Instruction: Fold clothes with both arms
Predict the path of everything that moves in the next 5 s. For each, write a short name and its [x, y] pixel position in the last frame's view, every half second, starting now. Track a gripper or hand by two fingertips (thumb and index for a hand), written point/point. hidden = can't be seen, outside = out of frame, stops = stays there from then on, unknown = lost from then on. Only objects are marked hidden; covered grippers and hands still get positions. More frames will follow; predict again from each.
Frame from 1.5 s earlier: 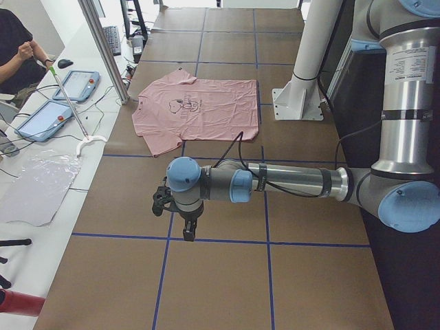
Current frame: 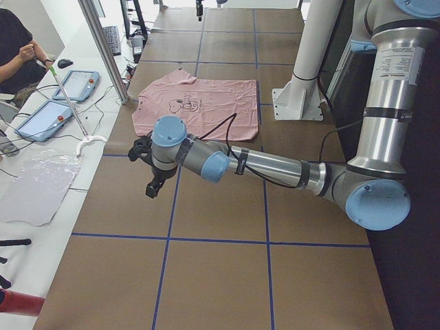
human hand on the left: [31, 45]/[34, 47] [32, 46]/[34, 49] [33, 47]/[35, 50] [34, 47]/[36, 51] [39, 53]/[41, 56] [43, 58]/[47, 61] [39, 53]/[42, 56] [32, 46]/[35, 49] [32, 45]/[36, 49] stops
human hand on the right: [52, 63]/[49, 68] [52, 63]/[49, 68] [52, 63]/[49, 68] [52, 63]/[49, 68] [51, 63]/[49, 68] [51, 63]/[49, 68] [51, 63]/[49, 68] [52, 63]/[49, 68] [46, 57]/[44, 62] [40, 49]/[38, 55] [34, 42]/[32, 48]
robot's left gripper: [153, 191]/[168, 172] [154, 173]/[169, 157] [142, 172]/[154, 155] [144, 163]/[153, 147] stops
robot's right gripper: [197, 24]/[196, 19] [183, 33]/[182, 28] [181, 47]/[181, 42] [181, 65]/[181, 58] [181, 70]/[180, 63] [181, 71]/[181, 67] [181, 71]/[181, 68] [180, 70]/[180, 70] [174, 70]/[174, 70] [170, 78]/[170, 78] [169, 84]/[169, 84]

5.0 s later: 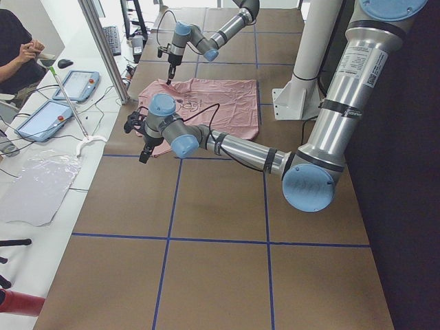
robot's left gripper: [145, 161]/[154, 145] [145, 160]/[154, 144] [153, 149]/[160, 134] [155, 151]/[159, 137] [154, 157]/[158, 144] [154, 158]/[158, 145] [154, 159]/[157, 148] [155, 152]/[155, 152] [159, 134]/[159, 134] [172, 117]/[172, 116] [169, 112]/[169, 112]
robot's right gripper: [169, 84]/[169, 84] [170, 86]/[170, 83] [175, 82]/[176, 75] [181, 69]/[183, 63] [181, 61]/[183, 55] stops

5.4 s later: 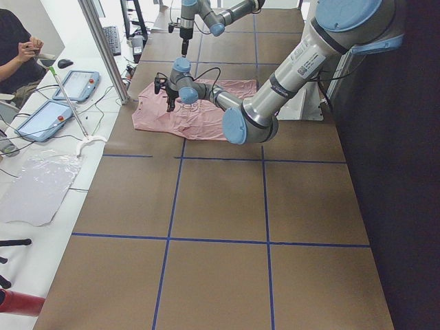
human hand on the right: [32, 40]/[30, 45] [32, 40]/[30, 45] [32, 40]/[30, 45] [34, 42]/[32, 48] [41, 50]/[39, 55] [48, 58]/[45, 63] [52, 63]/[50, 68] stops
robot's left gripper: [169, 112]/[169, 105] [177, 109]/[177, 95] [198, 117]/[200, 104] [211, 126]/[212, 112] stops
robot's right gripper: [184, 61]/[185, 55] [193, 61]/[194, 55] [220, 64]/[222, 59] [244, 76]/[245, 69] [254, 83]/[254, 76] [252, 83]/[253, 76] [250, 85]/[250, 77] [250, 85]/[251, 78] [251, 85]/[251, 80] [251, 83]/[251, 82] [250, 81]/[250, 81]

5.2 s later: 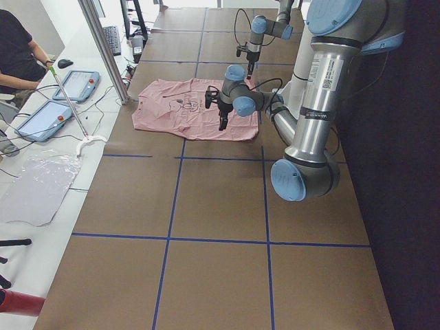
pink T-shirt: [197, 109] [197, 109] [197, 109] [197, 109] [197, 109] [197, 109] [197, 107] [200, 107] [208, 107] [211, 107] [205, 107]
robot's left gripper: [218, 129]/[218, 115] [245, 137]/[242, 123] [251, 142]/[248, 129] [252, 143]/[249, 132] [252, 142]/[250, 134] [251, 138]/[251, 137] [252, 132]/[252, 132] [262, 121]/[261, 120] [270, 113]/[270, 112] [264, 111]/[264, 111] [234, 117]/[234, 116]
robot's right gripper: [249, 80]/[249, 80] [246, 77]/[246, 77] [245, 77]/[245, 77] [244, 77]/[244, 77] [244, 77]/[244, 77] [244, 77]/[244, 77] [244, 74]/[244, 74] [253, 71]/[253, 71] [267, 63]/[267, 63] [253, 63]/[253, 63] [226, 60]/[226, 60]

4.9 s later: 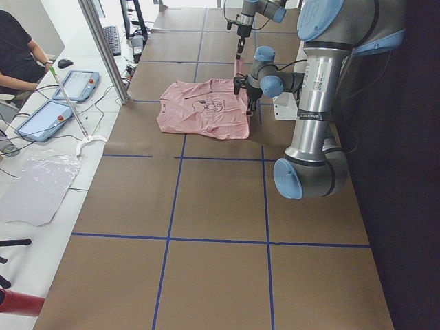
pink T-shirt: [206, 107] [201, 108] [197, 108] [193, 109] stops
robot's left gripper: [242, 116]/[242, 116] [206, 120]/[206, 120] [185, 128]/[185, 128] [177, 135]/[177, 134] [174, 140]/[174, 139] [172, 133]/[172, 133] [172, 134]/[173, 129] [175, 130]/[177, 117] [180, 122]/[181, 108] [184, 116]/[184, 103] [184, 116]/[185, 102]
robot's right gripper: [232, 59]/[232, 59] [208, 62]/[208, 62] [188, 67]/[188, 67] [177, 69]/[177, 69] [175, 70]/[175, 70] [175, 71]/[175, 71] [176, 74]/[178, 71] [186, 71]/[190, 66] [206, 74]/[209, 67] [216, 81]/[219, 74] [217, 84]/[219, 76]

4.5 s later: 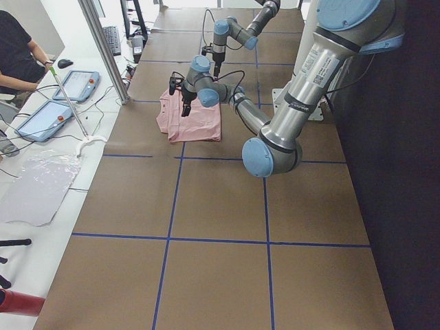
pink T-shirt: [191, 111] [191, 111] [191, 111] [196, 107] [206, 102] [215, 96] [224, 94] [230, 93] stops
robot's left gripper: [183, 117]/[184, 103] [184, 116]/[185, 102] [184, 116]/[185, 102] [184, 116]/[185, 102] [184, 115]/[185, 101] [185, 114]/[186, 99] [190, 111]/[191, 97] [205, 109]/[204, 95] [234, 115]/[228, 104] [235, 124]/[229, 114] [235, 126]/[229, 117]
robot's right gripper: [216, 81]/[218, 74] [217, 84]/[219, 76] [217, 84]/[218, 78] [217, 82]/[217, 81] [220, 77]/[220, 77] [250, 68]/[250, 68] [277, 70]/[277, 67] [269, 68]/[269, 60] [251, 60]/[253, 54] [248, 58]/[250, 53] [247, 58]/[250, 53]

